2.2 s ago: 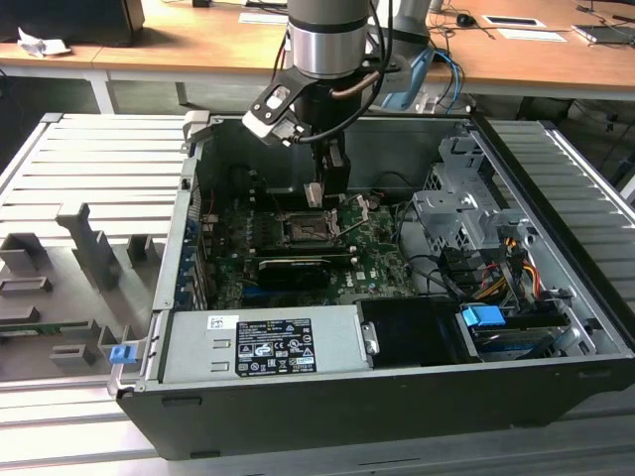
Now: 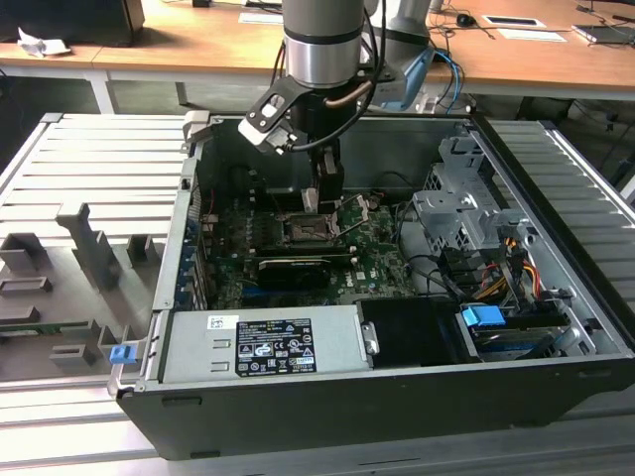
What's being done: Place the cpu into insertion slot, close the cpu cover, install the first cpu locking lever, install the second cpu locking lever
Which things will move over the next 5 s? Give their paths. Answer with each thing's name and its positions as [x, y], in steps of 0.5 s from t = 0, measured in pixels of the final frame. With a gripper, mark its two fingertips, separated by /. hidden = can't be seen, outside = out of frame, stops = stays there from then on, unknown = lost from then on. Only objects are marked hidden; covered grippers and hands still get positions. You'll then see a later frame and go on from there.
silver square CPU: [319, 199] [319, 202] [318, 206] [317, 209] stops
gripper: [325, 216]/[321, 194] [325, 218]/[320, 197] [324, 221]/[319, 200] [322, 224]/[319, 202] stops

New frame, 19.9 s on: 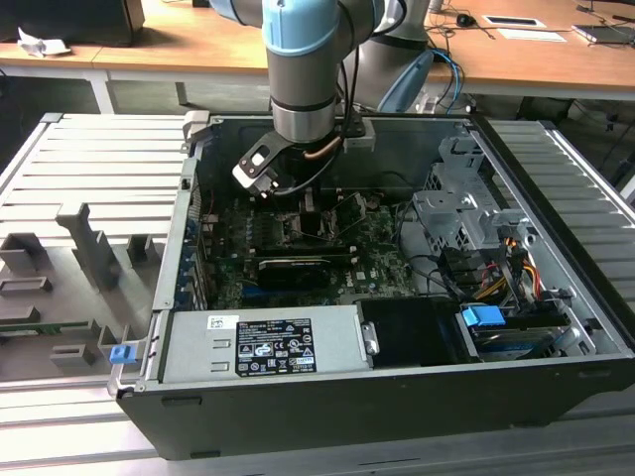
gripper: [309, 241]/[307, 221] [310, 242]/[307, 219] [310, 242]/[307, 218] [310, 236]/[309, 222] [310, 229]/[310, 228] [310, 228]/[310, 227] [311, 228]/[311, 227] [313, 226]/[313, 226] [313, 219]/[313, 219] [316, 213]/[316, 213] [322, 213]/[322, 213]

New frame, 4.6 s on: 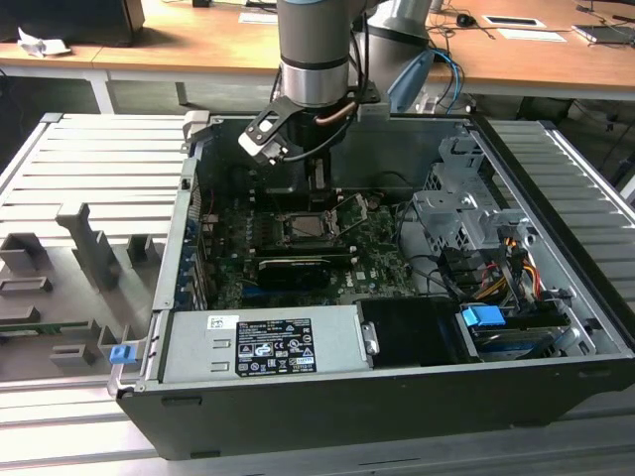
gripper: [318, 213]/[318, 213] [322, 212]/[322, 212] [323, 208]/[323, 207] [328, 205]/[328, 205] [334, 203]/[334, 203] [346, 201]/[346, 201] [361, 203]/[361, 203] [370, 204]/[370, 204] [376, 206]/[376, 205] [379, 208]/[379, 207] [373, 210]/[373, 210]

